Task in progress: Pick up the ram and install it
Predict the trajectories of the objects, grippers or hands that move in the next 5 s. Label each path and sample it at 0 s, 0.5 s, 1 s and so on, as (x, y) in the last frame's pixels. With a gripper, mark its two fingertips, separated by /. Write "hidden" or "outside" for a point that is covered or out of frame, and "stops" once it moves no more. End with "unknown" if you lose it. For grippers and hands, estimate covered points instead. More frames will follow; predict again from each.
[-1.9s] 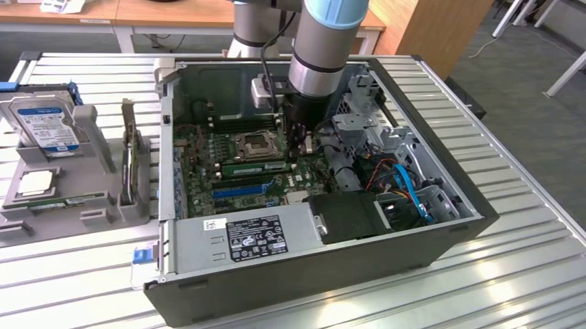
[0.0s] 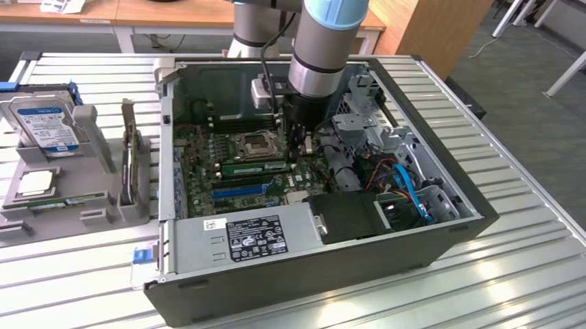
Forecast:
black robot gripper: (291, 164)/(290, 160) (291, 164)/(290, 160) (292, 163)/(291, 159) (292, 161)/(291, 157) (293, 158)/(292, 154) (293, 157)/(292, 153) (293, 156)/(292, 153) (293, 156)/(292, 153) (286, 157)/(286, 153) (280, 157)/(279, 153) (273, 157)/(273, 154)

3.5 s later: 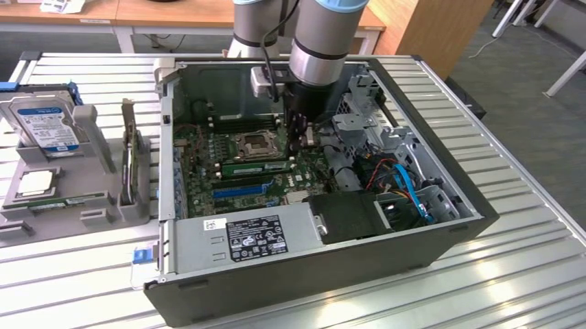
black robot gripper: (293, 156)/(292, 153) (286, 157)/(286, 153) (280, 157)/(279, 153) (273, 157)/(273, 154) (268, 158)/(268, 154) (260, 159)/(260, 155) (248, 160)/(248, 156) stops

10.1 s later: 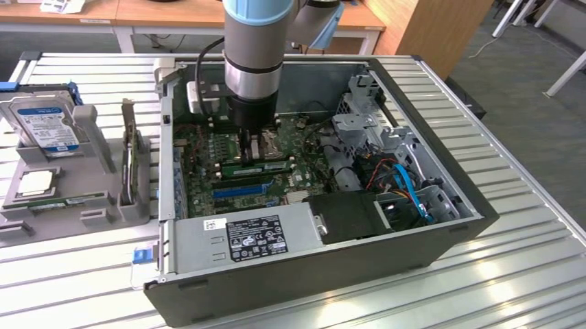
black robot gripper: (247, 166)/(247, 163) (247, 167)/(247, 163) (247, 167)/(247, 163) (247, 167)/(247, 163) (247, 165)/(247, 161) (247, 163)/(247, 159) (247, 161)/(247, 158) (247, 159)/(247, 155) (248, 155)/(248, 151) (248, 150)/(248, 147) (249, 146)/(249, 143)

